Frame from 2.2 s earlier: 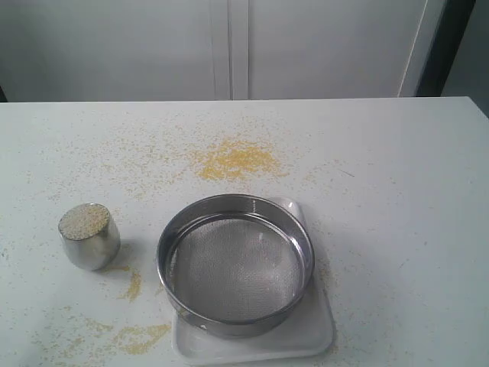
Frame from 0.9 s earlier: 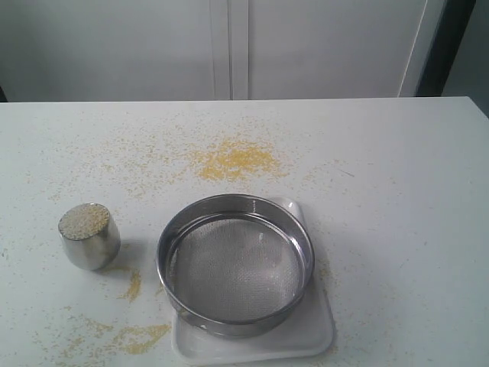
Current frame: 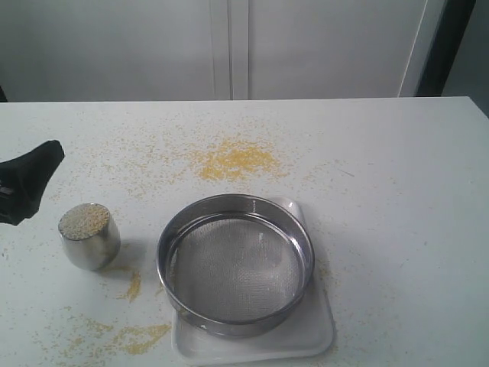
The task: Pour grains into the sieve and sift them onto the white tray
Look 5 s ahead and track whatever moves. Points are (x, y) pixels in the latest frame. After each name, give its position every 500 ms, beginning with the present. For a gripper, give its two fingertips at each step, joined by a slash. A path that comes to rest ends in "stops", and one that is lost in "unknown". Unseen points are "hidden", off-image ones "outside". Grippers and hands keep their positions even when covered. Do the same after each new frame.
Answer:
small steel cup: (89, 237) (89, 237) (89, 237) (89, 237) (89, 237) (89, 237) (89, 237) (92, 238) (94, 239) (97, 240) (92, 225)
yellow and white grains: (87, 229) (87, 229) (87, 229) (87, 229) (87, 229) (87, 229) (87, 229) (90, 230) (92, 232) (94, 233) (89, 219)
robot's left gripper: outside/(60, 112) (52, 116)/(106, 135) (87, 145)/(136, 164) (111, 151)/(158, 171) (110, 168)/(156, 187) (113, 185)/(158, 203) (116, 190)/(161, 209) (121, 194)/(162, 214) (123, 195)/(160, 214) (126, 195)/(163, 217) (120, 184)/(158, 206)

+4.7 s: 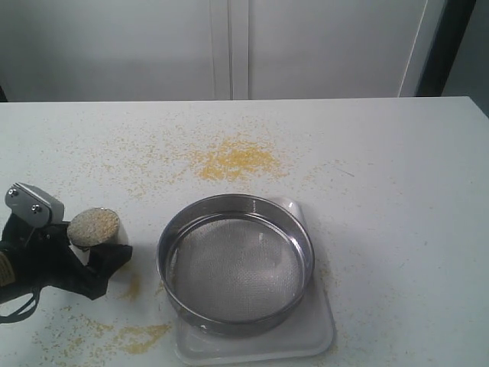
small steel cup: (98, 240) (88, 215) (93, 200) (134, 180) (189, 177) (203, 189) (209, 196) (209, 198) (207, 200) stops
yellow and white grains: (96, 234) (84, 209) (90, 193) (132, 174) (189, 171) (209, 186) (217, 199) (225, 211) (229, 223) (233, 234) (236, 245)
robot's left gripper: (127, 195)/(164, 218) (115, 173)/(155, 194) (121, 162)/(164, 185) (164, 144)/(210, 174) (218, 137)/(271, 176) (231, 141)/(280, 187) (247, 154)/(285, 210) (245, 154)/(280, 211) (246, 152)/(278, 212) (247, 153)/(273, 216) (249, 159)/(271, 222)

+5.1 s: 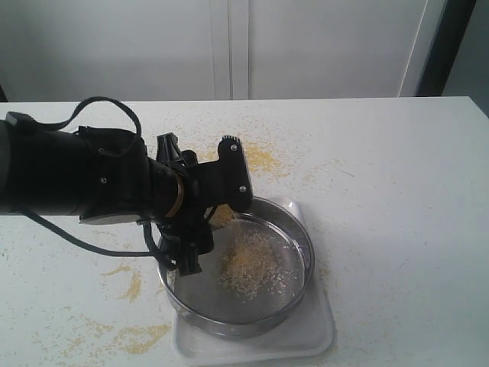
small steel cup: (204, 202) (204, 206) hidden hidden hidden hidden (197, 203) (205, 206) (218, 193) (209, 184) (209, 182)
yellow and white grains: (237, 247) (242, 256) (246, 263) (247, 266) (246, 267) (246, 269) (245, 270) (242, 269) (235, 268) stops
robot's left gripper: (250, 152)/(273, 215) (254, 150)/(268, 216) (257, 157)/(265, 226) (260, 157)/(263, 226) (265, 153)/(258, 221) (262, 160)/(252, 226) (267, 156)/(249, 220) (274, 173)/(248, 232) (298, 155)/(268, 214) (286, 146)/(251, 201) (288, 142)/(252, 196)

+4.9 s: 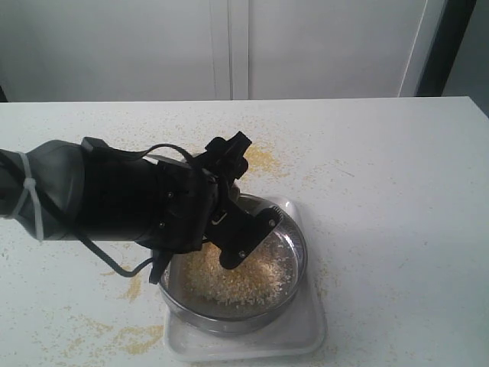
small steel cup: (209, 183) (209, 177) (208, 172) (214, 168) (215, 157) (225, 164) (218, 165) (213, 143) (205, 104) (154, 100) (117, 109)
robot's left gripper: (287, 144)/(252, 198) (292, 136)/(252, 187) (291, 133)/(250, 182) (299, 133)/(253, 180) (308, 125)/(253, 165) (318, 140)/(263, 181) (312, 142)/(262, 191) (270, 88)/(285, 165) (241, 55)/(298, 94) (173, 76)/(225, 85) (123, 69)/(170, 74)

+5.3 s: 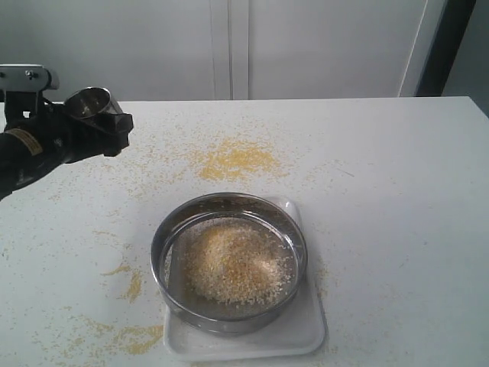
small steel cup: (96, 115) (115, 166) (121, 187) stops
robot's left gripper: (108, 71)/(155, 68) (135, 124)/(178, 126) (142, 146)/(184, 149) (144, 134)/(194, 143) (101, 100)/(162, 110) (40, 147)/(44, 147) outside outside outside stops

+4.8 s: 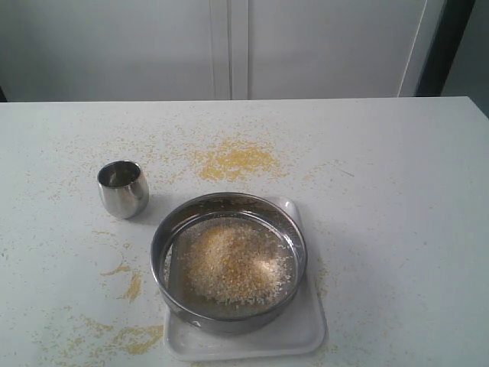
robot's right gripper: outside outside outside (343, 170)/(343, 170) (282, 201)/(307, 188) (272, 230)/(301, 213) (272, 237)/(295, 223) (278, 224)/(282, 222) (272, 222)/(282, 216) (271, 227)/(282, 220) (274, 228)/(278, 226)

